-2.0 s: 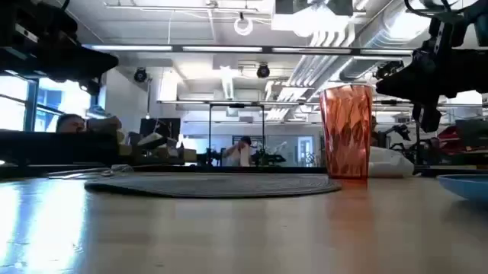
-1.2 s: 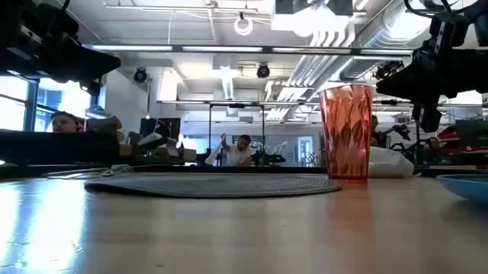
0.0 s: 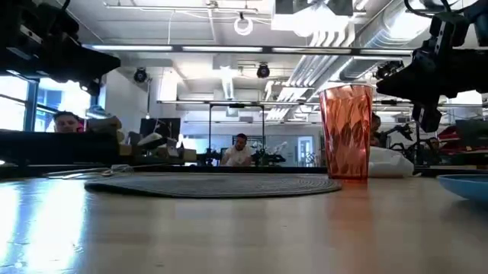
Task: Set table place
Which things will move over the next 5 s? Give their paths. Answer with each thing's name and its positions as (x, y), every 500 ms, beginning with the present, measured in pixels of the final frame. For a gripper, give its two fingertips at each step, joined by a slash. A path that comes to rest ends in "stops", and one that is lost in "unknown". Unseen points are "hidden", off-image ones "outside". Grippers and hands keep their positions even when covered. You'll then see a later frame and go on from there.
left gripper: (120, 62)/(97, 93) (120, 62)/(97, 93) (120, 62)/(97, 93) (120, 62)/(97, 93) (120, 53)/(98, 89) (121, 40)/(99, 85) (132, 41)/(106, 82) (147, 52)/(116, 84) (161, 62)/(126, 88) (176, 73)/(137, 92) (187, 94)/(145, 105)
right gripper: (377, 88)/(428, 131) (377, 88)/(428, 131) (377, 88)/(428, 131) (377, 88)/(428, 131) (377, 88)/(428, 131) (377, 88)/(428, 131) (377, 88)/(428, 131) (377, 88)/(428, 131) (376, 88)/(428, 131) (376, 88)/(428, 131) (377, 48)/(417, 99)

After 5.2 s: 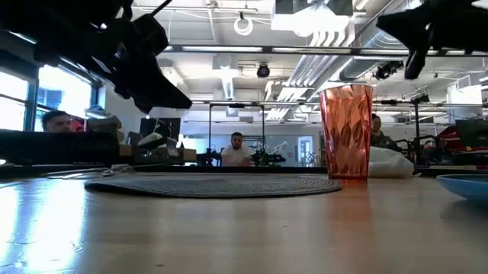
round gray woven placemat: (213, 185) (213, 185) (213, 185) (213, 185) (213, 185) (214, 186) (219, 188) (234, 193) (231, 193) (216, 198) (211, 199)
left gripper: (191, 105)/(147, 113) (191, 104)/(148, 112) (188, 85)/(153, 95) (154, 103)/(150, 84) (135, 108)/(137, 79) (122, 107)/(122, 74) (113, 108)/(112, 72) (126, 124)/(122, 94) (125, 173)/(130, 167) (106, 174)/(112, 164) (132, 98)/(129, 73)
right gripper: (377, 22)/(409, 78) (357, 5)/(399, 43) (319, 13)/(364, 32) (281, 55)/(289, 47) (276, 104)/(273, 93) (279, 152)/(275, 146) (288, 184)/(283, 181) (305, 159)/(302, 156) (278, 169)/(274, 166) (300, 170)/(295, 167) (304, 92)/(299, 89)

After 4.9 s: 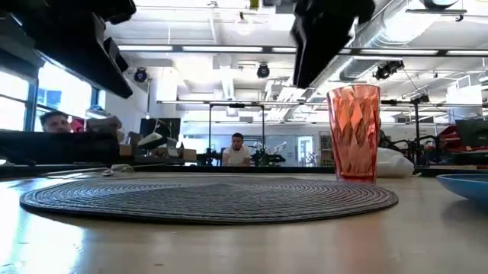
white cloth napkin: (379, 163) (379, 163) (379, 163) (379, 163) (368, 152) (356, 142) (331, 129) (267, 112) (265, 119) (260, 115) (256, 110)
left gripper: (129, 96)/(127, 68) (143, 105)/(141, 90) (157, 114)/(155, 111) (172, 123)/(169, 132) (176, 117)/(173, 123) (181, 111)/(177, 114) (190, 97)/(176, 97) (214, 63)/(161, 61) (215, 80)/(161, 79) (218, 82)/(177, 87) (222, 84)/(192, 96)
right gripper: (300, 88)/(295, 84) (319, 108)/(314, 105) (338, 128)/(333, 126) (357, 148)/(352, 147) (346, 125)/(342, 124) (336, 101)/(332, 100) (318, 72)/(315, 72) (282, 35)/(278, 35) (276, 46)/(272, 45) stops

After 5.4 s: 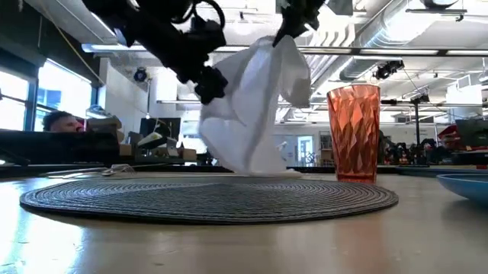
white cloth napkin: (253, 107) (258, 136) (260, 146) (260, 147) (260, 146) (258, 146) (240, 131) (218, 94) (207, 85) (196, 72) (169, 104)
left gripper: (224, 85)/(205, 103) (195, 83)/(190, 86) (220, 116)/(215, 118) (234, 143)/(230, 145) (242, 168)/(239, 169) (240, 177)/(237, 177) (206, 117)/(203, 119) (164, 40)/(161, 43) (138, 10)/(135, 14) outside (82, 43)/(77, 46)
right gripper: (276, 45)/(273, 45) (276, 89)/(272, 89) (277, 108)/(273, 107) (277, 110)/(273, 108) (277, 109)/(273, 108) (277, 109)/(273, 107) (268, 82)/(264, 80) (258, 30)/(255, 27) (269, 46)/(265, 43) (261, 11)/(257, 9) (284, 61)/(279, 57)

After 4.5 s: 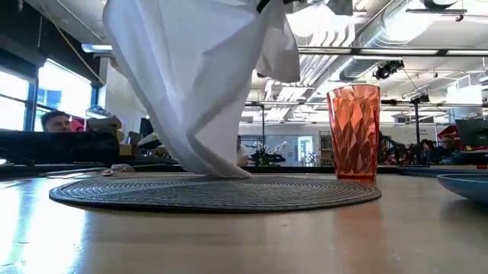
round gray woven placemat: (215, 193) (215, 193) (215, 193) (215, 193) (212, 193) (207, 193) stops
white cloth napkin: (196, 72) (169, 104) (151, 136) (145, 148) (143, 148) (148, 132) (167, 92) (178, 69) (182, 68) (183, 81) (182, 84)
left gripper: outside (82, 43)/(77, 46) (39, 71)/(33, 75) (23, 83)/(16, 88) (29, 81)/(23, 86) (31, 80)/(24, 84) outside outside outside outside outside
right gripper: (261, 11)/(257, 9) (284, 61)/(279, 57) (304, 95)/(304, 63) (331, 133)/(323, 111) (341, 172)/(331, 165) (329, 151)/(325, 146) (323, 59)/(318, 56) (307, 10)/(303, 8) (298, 5)/(294, 2) (298, 7)/(294, 4) (297, 2)/(294, 0)

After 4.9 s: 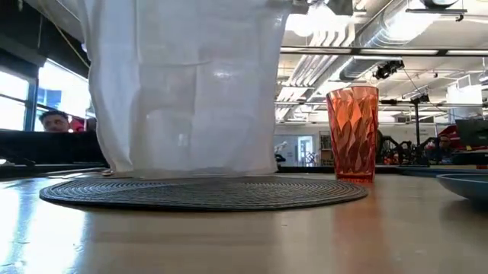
white cloth napkin: (183, 84) (176, 88) (186, 102) (217, 125) (230, 140) (221, 215) (221, 215) (221, 215) (221, 215) (220, 215) (216, 215)
left gripper: outside outside outside outside outside outside (110, 82)/(115, 79) (100, 126)/(106, 124) (99, 161)/(106, 159) (99, 167)/(107, 164) (120, 159)/(126, 157)
right gripper: (297, 2)/(294, 0) outside outside outside outside (410, 53)/(439, 60) (258, 115)/(251, 110) (243, 151)/(237, 146) (230, 178)/(225, 174) (231, 178)/(226, 174) (247, 184)/(241, 181)

